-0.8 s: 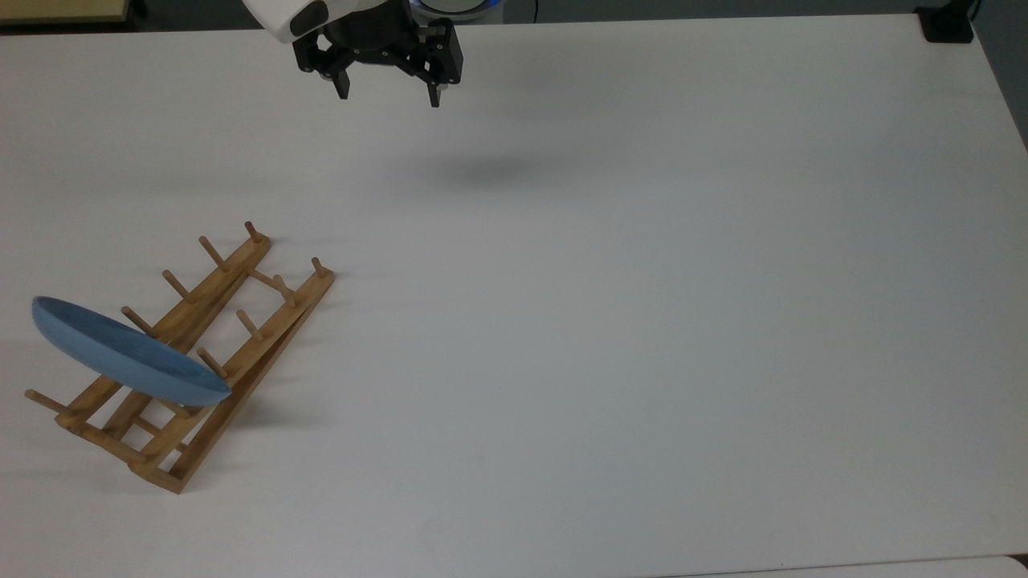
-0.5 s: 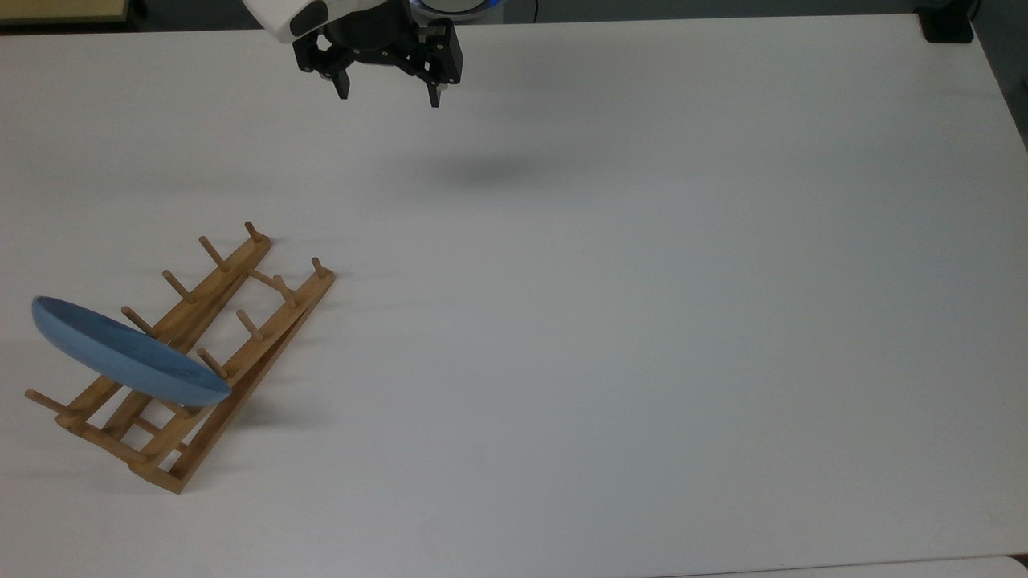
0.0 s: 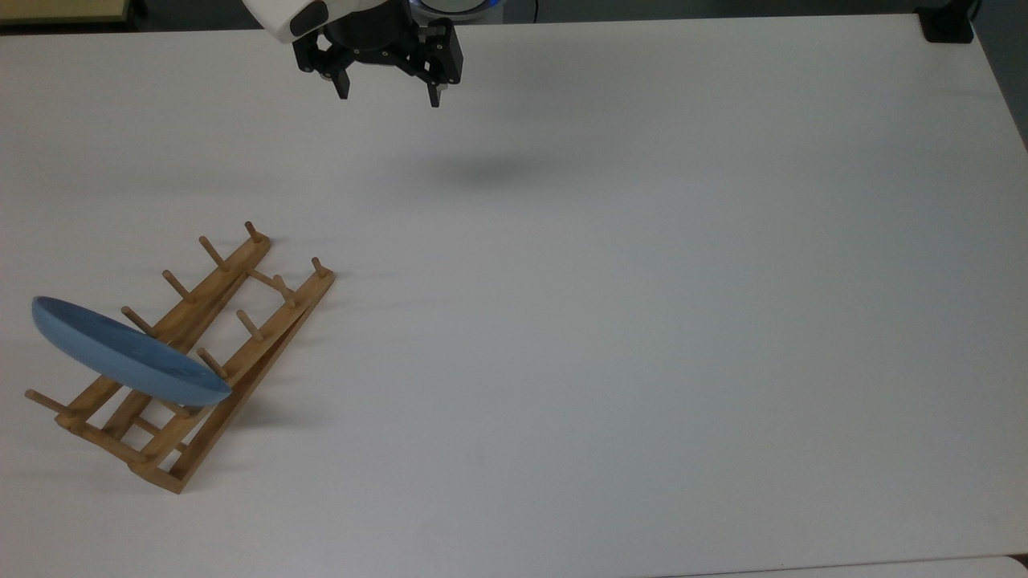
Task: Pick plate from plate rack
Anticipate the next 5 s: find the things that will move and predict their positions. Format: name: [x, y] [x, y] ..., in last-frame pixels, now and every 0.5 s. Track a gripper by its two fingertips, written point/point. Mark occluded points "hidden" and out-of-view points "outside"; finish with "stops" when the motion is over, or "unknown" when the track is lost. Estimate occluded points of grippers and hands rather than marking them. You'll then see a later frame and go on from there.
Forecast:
blue plate: [130, 350] [130, 350] [130, 350] [130, 350] [130, 350] [130, 350] [130, 350] [128, 352] [119, 353] [91, 350] [102, 348]
wooden plate rack: [190, 360] [190, 360] [190, 360] [190, 360] [190, 360] [190, 360] [189, 360] [188, 360] [178, 361] [170, 365] [167, 368]
gripper: [348, 92]/[432, 99] [348, 92]/[432, 99] [293, 115]/[381, 124] [136, 168]/[236, 176] [20, 212]/[117, 224] [27, 279]/[99, 287] [5, 296]/[64, 301] outside/[39, 312] [14, 319]/[23, 319] outside outside

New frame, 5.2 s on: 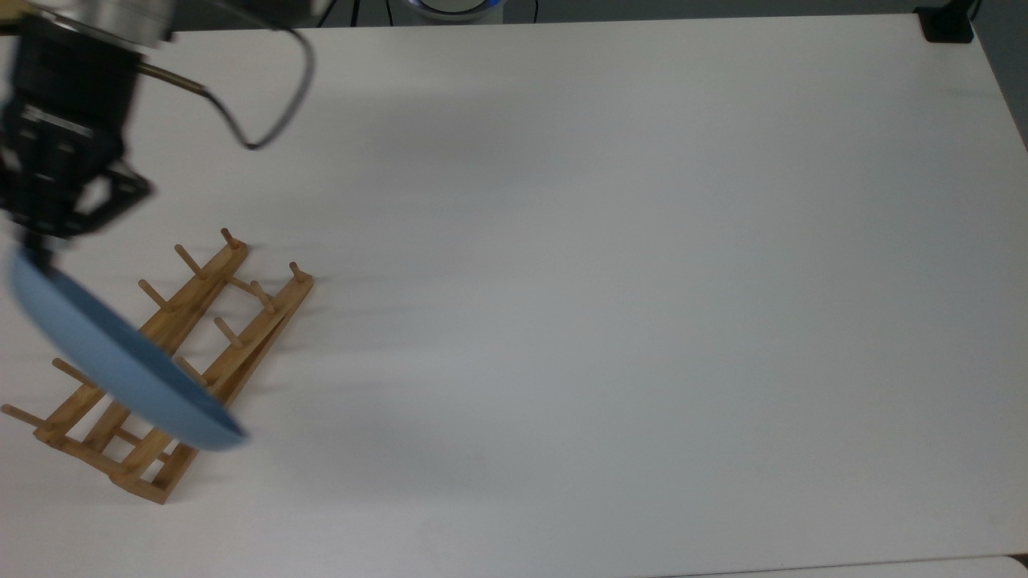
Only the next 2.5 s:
blue plate: [125, 348] [452, 333] [444, 207] [418, 169] [405, 156] [405, 156]
gripper: [16, 276]/[22, 278] [365, 295]/[369, 296] [371, 194]/[375, 194] [336, 163]/[339, 162] [313, 174]/[341, 164] [282, 153]/[360, 156]

